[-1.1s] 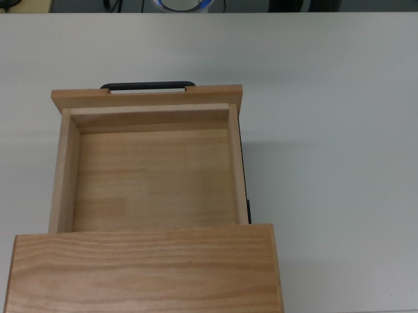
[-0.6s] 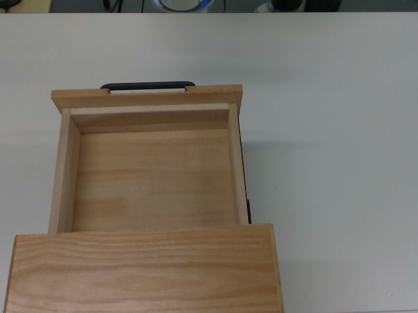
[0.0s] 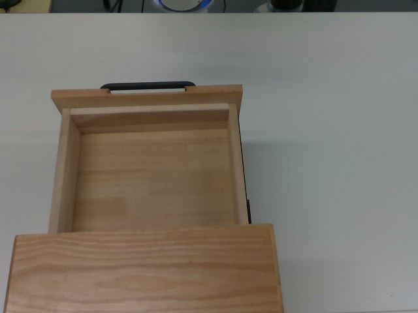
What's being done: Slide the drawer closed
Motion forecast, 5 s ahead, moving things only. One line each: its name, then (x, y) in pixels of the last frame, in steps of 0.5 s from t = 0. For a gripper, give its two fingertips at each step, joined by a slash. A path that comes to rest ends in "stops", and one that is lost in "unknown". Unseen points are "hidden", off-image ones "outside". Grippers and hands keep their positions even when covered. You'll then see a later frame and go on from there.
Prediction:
wooden drawer with black handle: (151, 170) (151, 170) (151, 173) (150, 197) (149, 239) (148, 286) (148, 308) stops
gripper: outside (169, 41)/(169, 41) (169, 78)/(169, 78) (168, 98)/(168, 98) (178, 154)/(178, 154) (176, 215)/(177, 215) (176, 240)/(176, 240) (178, 240)/(178, 240) (181, 174)/(181, 174) (174, 58)/(175, 57) (154, 30)/(167, 30)

